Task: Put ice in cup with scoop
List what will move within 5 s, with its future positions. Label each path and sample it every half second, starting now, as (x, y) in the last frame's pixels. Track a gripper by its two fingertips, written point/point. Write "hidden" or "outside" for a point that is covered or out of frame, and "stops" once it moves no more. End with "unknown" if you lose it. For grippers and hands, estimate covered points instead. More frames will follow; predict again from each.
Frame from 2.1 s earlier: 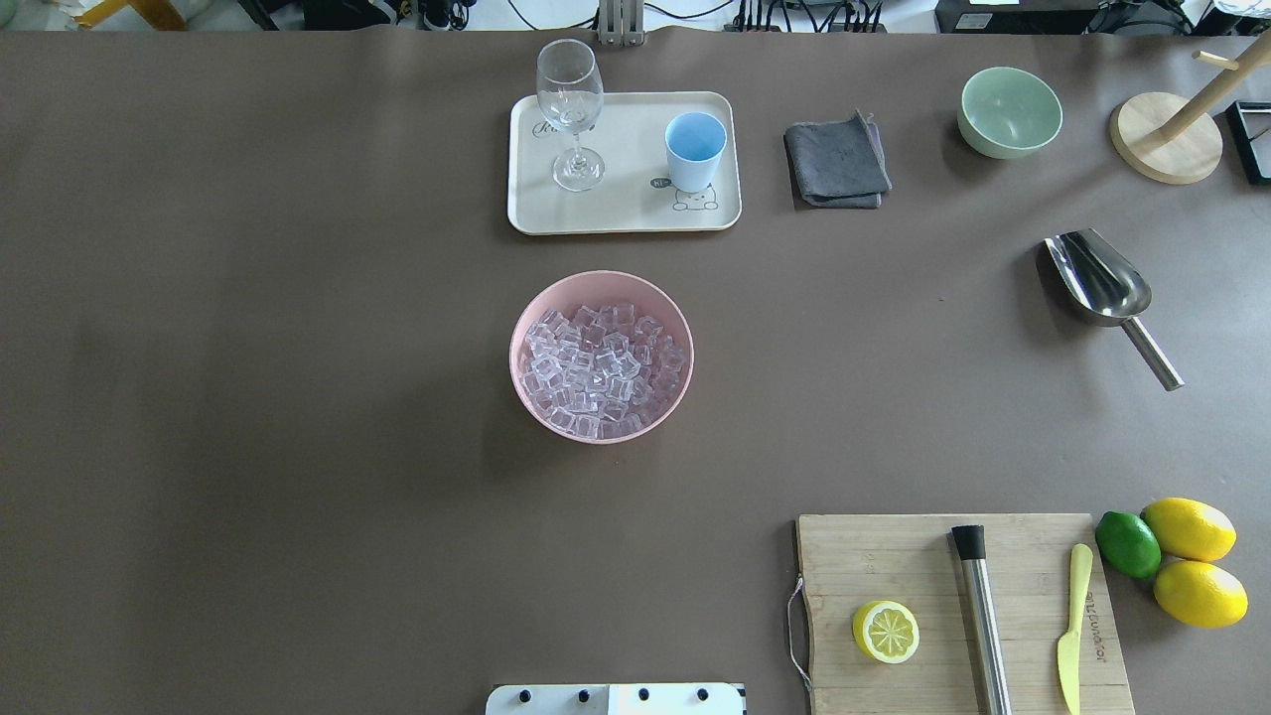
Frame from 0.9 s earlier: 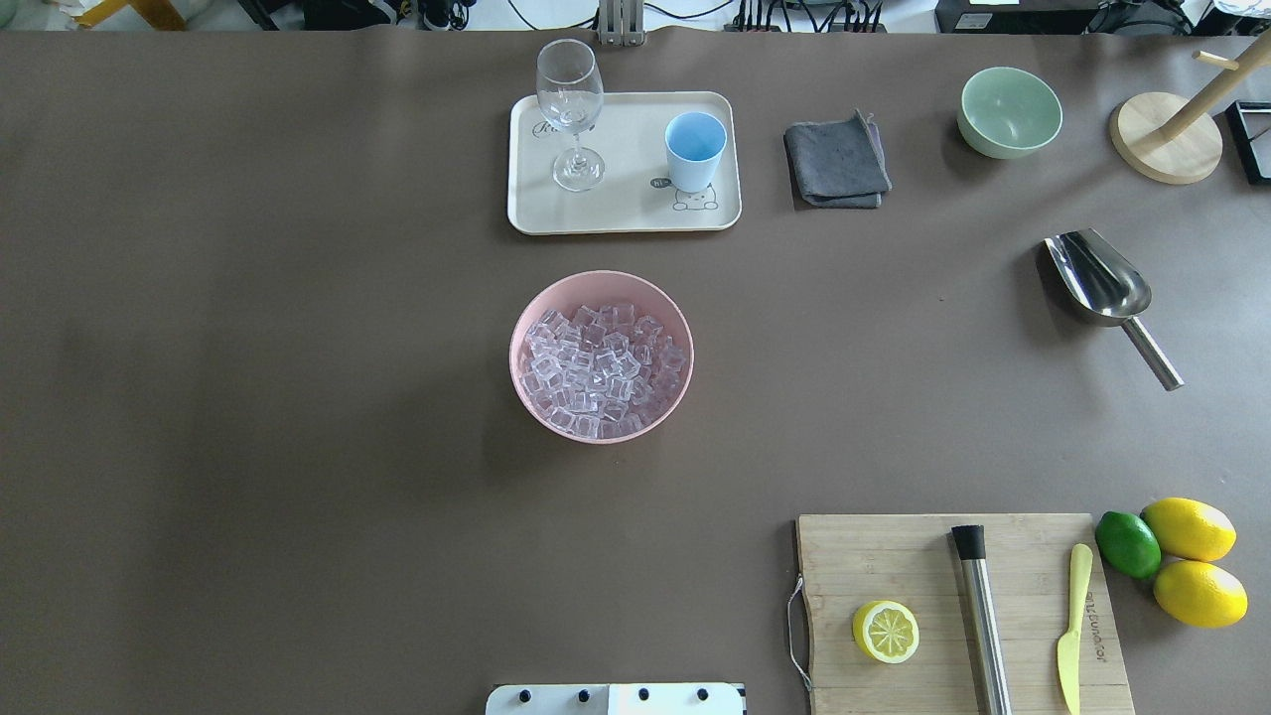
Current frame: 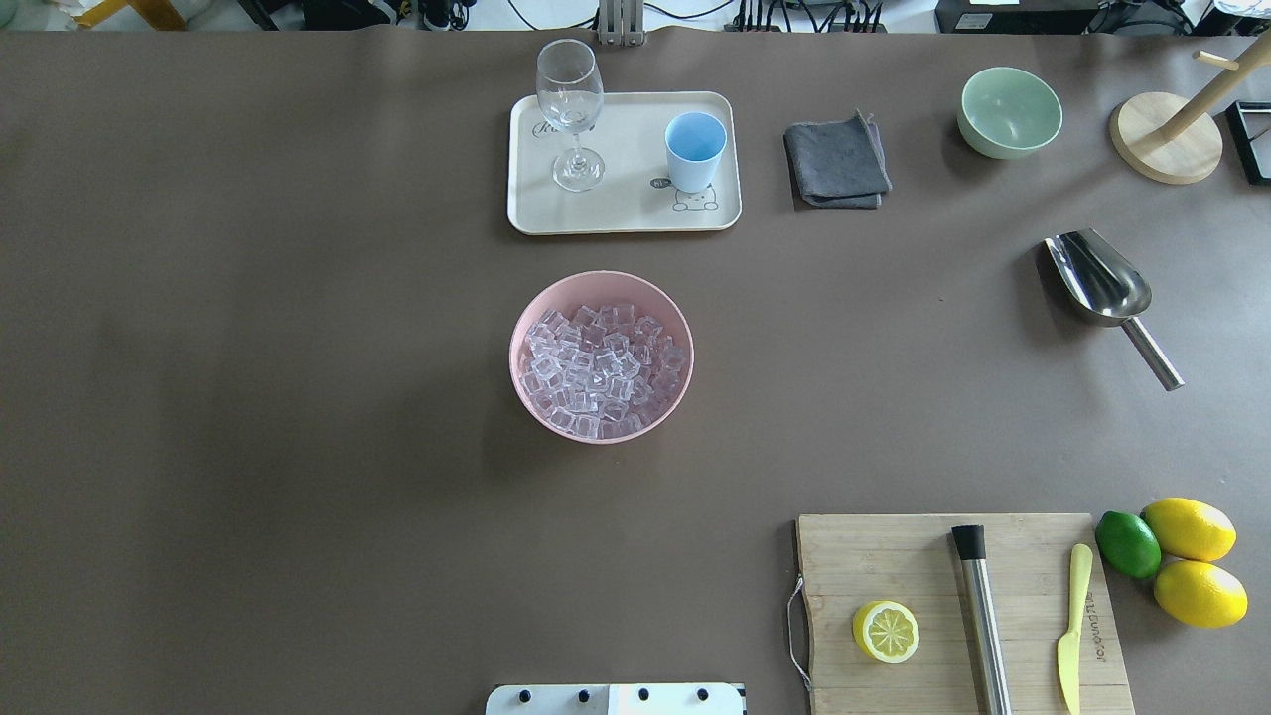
metal scoop: (1108, 292) (1108, 292) (1108, 292) (1108, 292) (1108, 292) (1095, 298) (1099, 262) (1066, 226) (943, 218) (791, 266) (720, 303)
robot's left gripper: outside outside/(55, 244) (45, 224)/(98, 254) (133, 248)/(177, 285) (229, 261)/(264, 303) (318, 254)/(350, 307) (381, 278)/(392, 346) (454, 346)/(452, 417) (498, 362)/(490, 432) (510, 363)/(503, 432) (513, 368)/(512, 435)
robot's right gripper: outside (1213, 372)/outside (1157, 360)/(1232, 354) (1129, 363)/(1193, 350) (1116, 371)/(1164, 359) (1123, 375)/(1137, 371) (1140, 345)/(1153, 337) (1158, 303)/(1172, 290) (1021, 279)/(1031, 263) (883, 304)/(890, 285) (804, 321)/(808, 301)

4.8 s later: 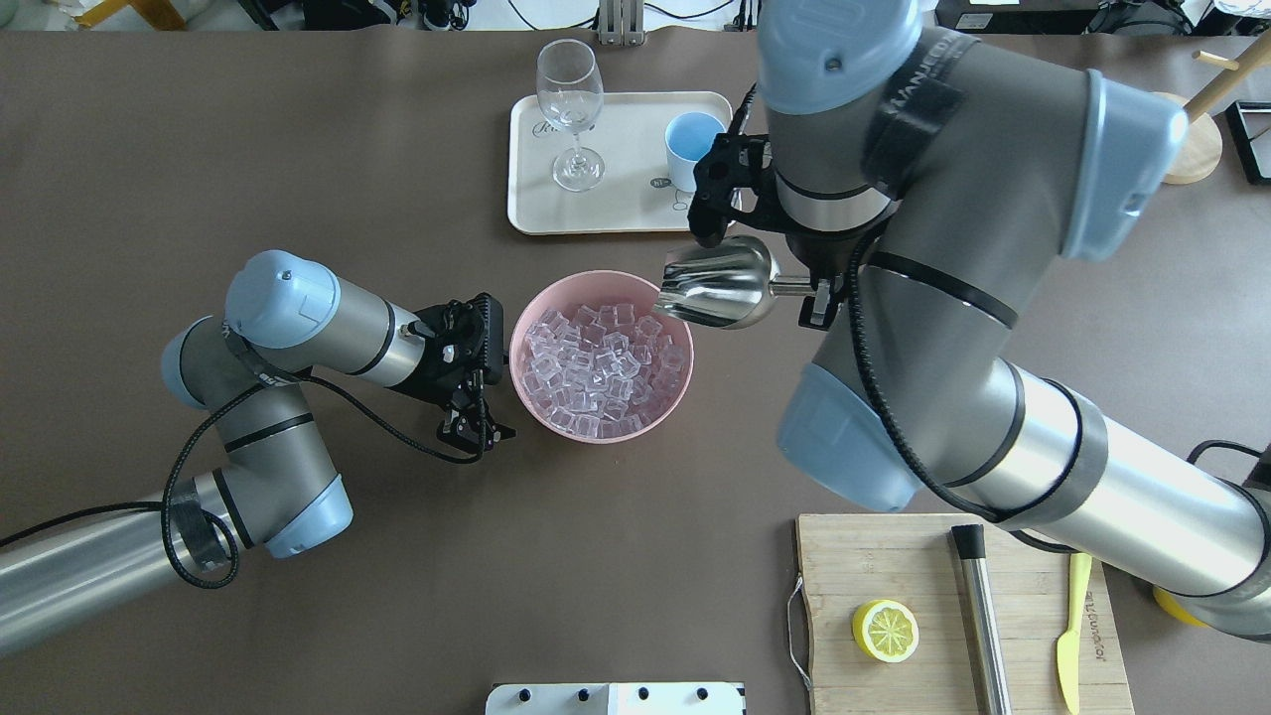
metal scoop: (737, 286) (698, 325) (699, 354) (704, 354) (679, 349) hidden (659, 352) (656, 350) (651, 348) (646, 346) (641, 337)
clear ice cube: hidden hidden hidden hidden hidden hidden hidden hidden hidden (518, 395) (524, 431)
small heap of clear ice cubes: (602, 365) hidden hidden hidden hidden (598, 357) (598, 355) (597, 349) (595, 341) (594, 334) (600, 322)
robot's right gripper: (839, 311)/(844, 292) (773, 342)/(776, 323) (788, 364)/(789, 343) (808, 355)/(808, 334) (770, 345)/(771, 324) (744, 342)/(746, 323) (749, 357)/(753, 338) (741, 364)/(745, 347) (741, 375)/(746, 358) (725, 381)/(732, 364) (721, 387)/(728, 371)

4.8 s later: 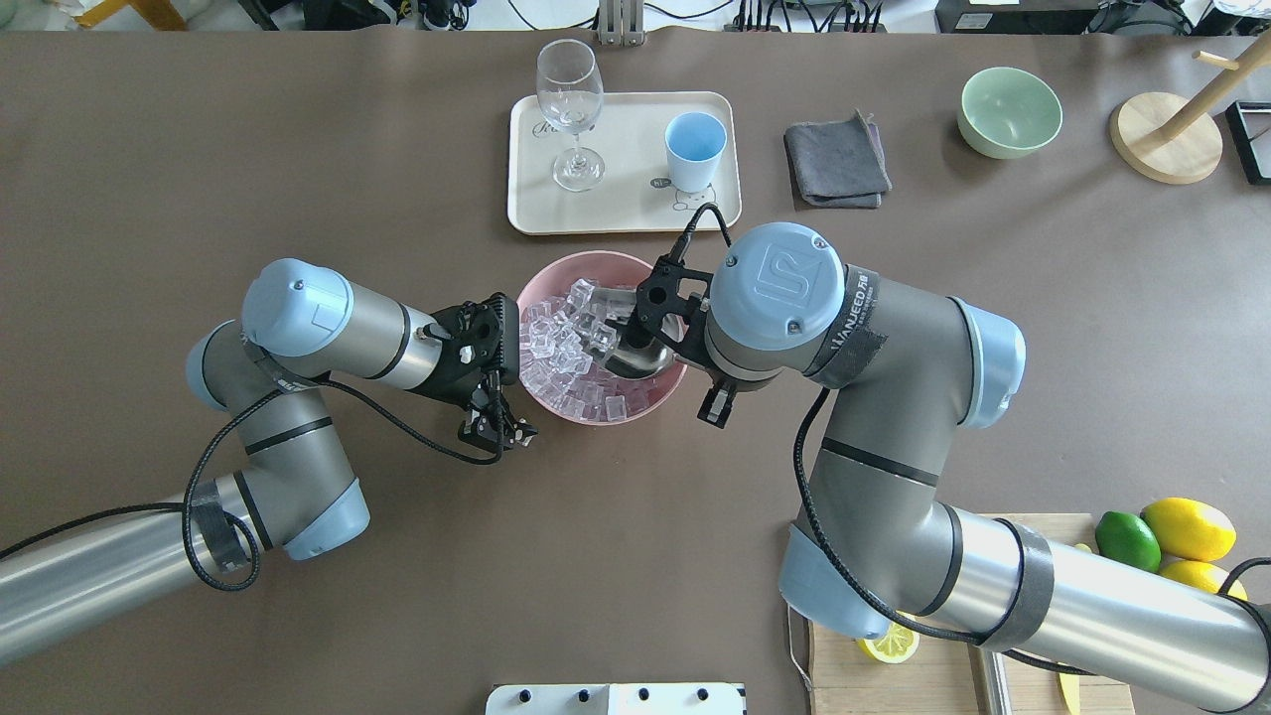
metal scoop: (643, 340) (638, 333) (638, 331) (659, 316) (709, 262) (760, 198) (754, 147) (751, 147) (749, 147) (756, 137) (863, 156)
small heap of clear ice cubes: (600, 324) (600, 319) (603, 317) (627, 299) (683, 244) (742, 188) (727, 139) (723, 143) (707, 141) (690, 143) (689, 143)
robot's left gripper: (531, 363)/(531, 431) (531, 363)/(532, 431) (530, 363)/(530, 432) (525, 365)/(525, 433) (515, 365)/(514, 433) (491, 350)/(491, 418) (470, 339)/(473, 407) (409, 334)/(427, 401) (255, 265)/(297, 318) outside outside
robot's right gripper: (722, 386)/(729, 370) (718, 387)/(726, 371) (715, 394)/(723, 379) (718, 408)/(728, 393) (773, 348)/(786, 338) (808, 280)/(822, 272) (805, 215)/(819, 207) (805, 202)/(819, 194) (814, 188)/(827, 178) (826, 172)/(839, 162) (890, 184)/(904, 174)

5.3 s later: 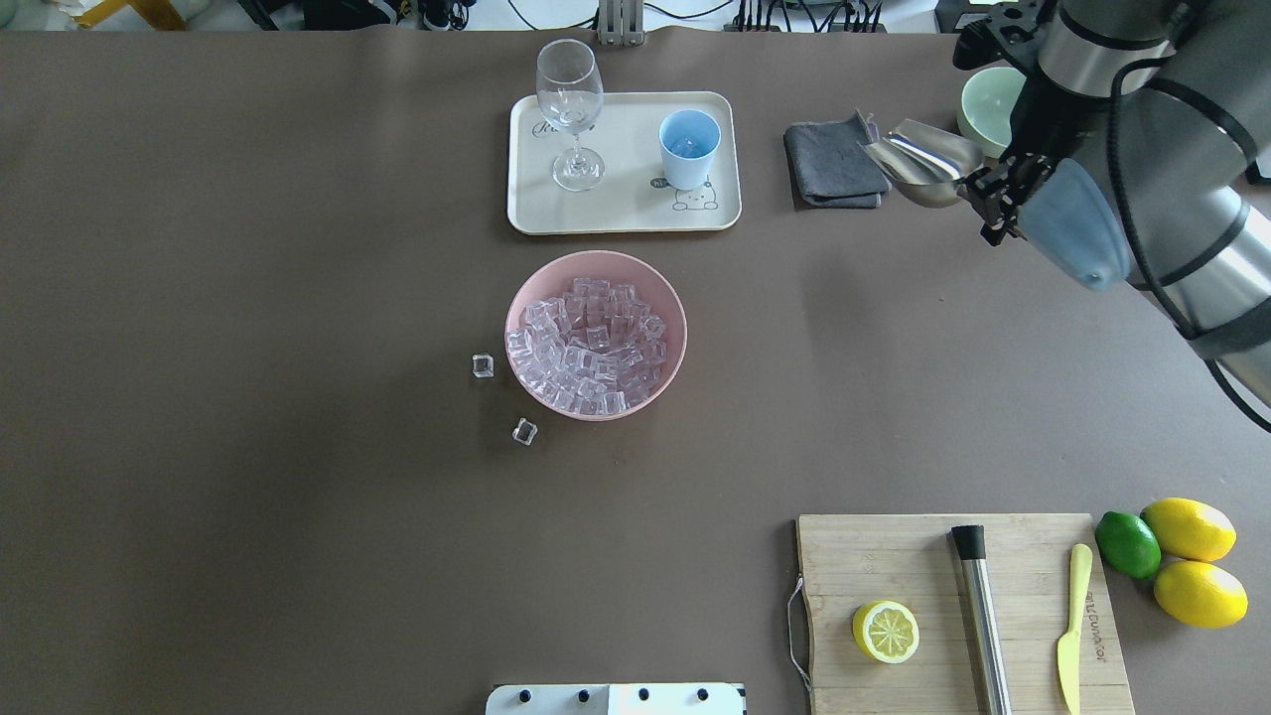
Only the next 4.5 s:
metal scoop: (933, 169) (1094, 255) (1172, 317) (1190, 341) stops
robot's right gripper: (980, 239)/(996, 232) (1112, 328)/(1130, 326) (1190, 397)/(1207, 396) (1214, 420)/(1231, 419) (1203, 415)/(1265, 414) outside outside outside stops

